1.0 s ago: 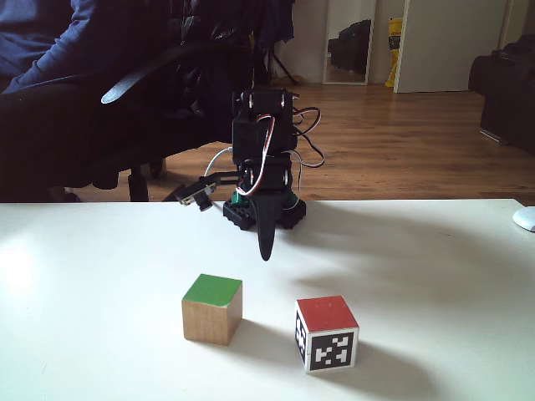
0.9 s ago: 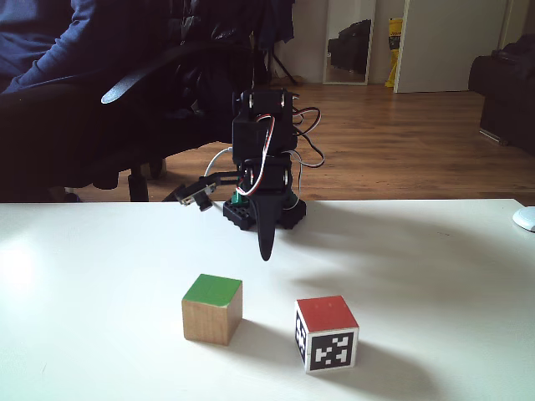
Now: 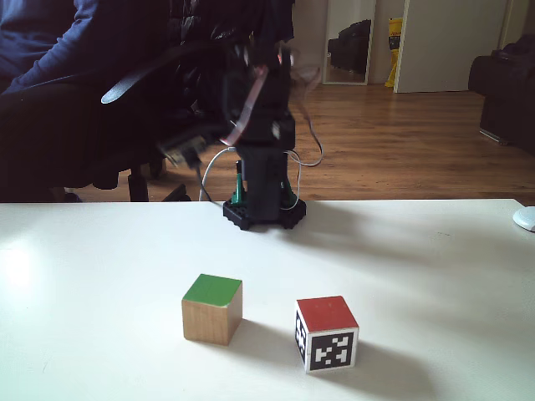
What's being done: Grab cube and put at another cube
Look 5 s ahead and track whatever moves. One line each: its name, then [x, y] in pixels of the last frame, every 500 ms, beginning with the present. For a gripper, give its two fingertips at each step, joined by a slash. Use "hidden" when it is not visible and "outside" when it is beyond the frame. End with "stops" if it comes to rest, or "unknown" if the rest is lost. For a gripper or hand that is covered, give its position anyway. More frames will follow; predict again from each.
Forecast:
wooden cube with green top: [212, 309] [212, 309] [212, 309] [212, 310] [213, 309] [214, 307] [217, 302] [267, 269] [292, 270] [317, 271] [324, 279]
gripper: [256, 221]/[255, 221] [234, 247]/[213, 259] [230, 283]/[202, 309] [230, 305]/[202, 334] [231, 316]/[204, 347] [230, 318]/[207, 346] [232, 312]/[215, 331] [280, 277]/[271, 291] [308, 252]/[302, 262] [333, 272]/[330, 288] [337, 281]/[336, 299]

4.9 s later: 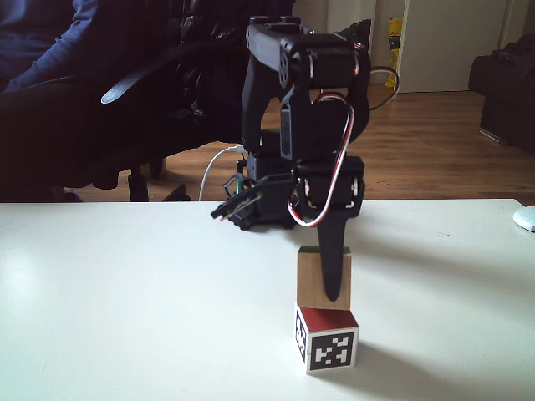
wooden cube with green top: [324, 277] [321, 283] [317, 288] [314, 291] [311, 294] stops
gripper: [336, 280]/[334, 298] [333, 286]/[329, 305] [332, 292]/[329, 312] [326, 291]/[321, 312] [320, 287]/[309, 319] [313, 285]/[296, 320] [324, 238]/[311, 262] [320, 199]/[320, 184] [291, 234]/[291, 221] [268, 257]/[268, 257] [261, 258]/[261, 258]

